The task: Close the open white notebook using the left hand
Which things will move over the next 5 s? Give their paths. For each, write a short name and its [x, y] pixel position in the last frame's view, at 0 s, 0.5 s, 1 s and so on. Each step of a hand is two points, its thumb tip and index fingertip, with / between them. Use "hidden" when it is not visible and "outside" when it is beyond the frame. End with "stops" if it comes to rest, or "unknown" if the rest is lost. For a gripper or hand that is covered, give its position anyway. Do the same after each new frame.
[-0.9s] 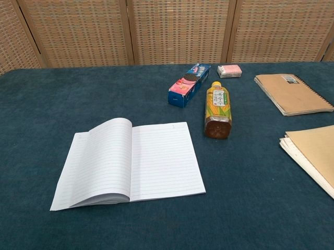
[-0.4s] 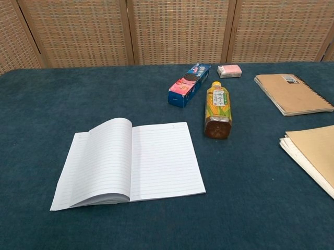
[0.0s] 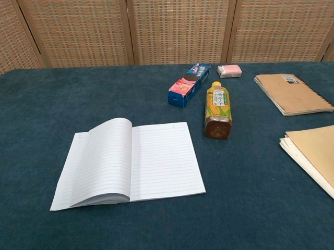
white and yellow notebook: [130, 162] [130, 162] [130, 162] [130, 162] [130, 162] [130, 162] [131, 158] [131, 151] [134, 144] [150, 153] [158, 158]
left robot hand: outside [16, 189]/[50, 113] [48, 194]/[80, 126] [70, 204]/[101, 142] [76, 211]/[107, 151] [79, 211]/[107, 153] [77, 195]/[104, 146] [77, 172]/[105, 126] [84, 146]/[114, 96] [99, 130]/[129, 76] [46, 146]/[78, 81]

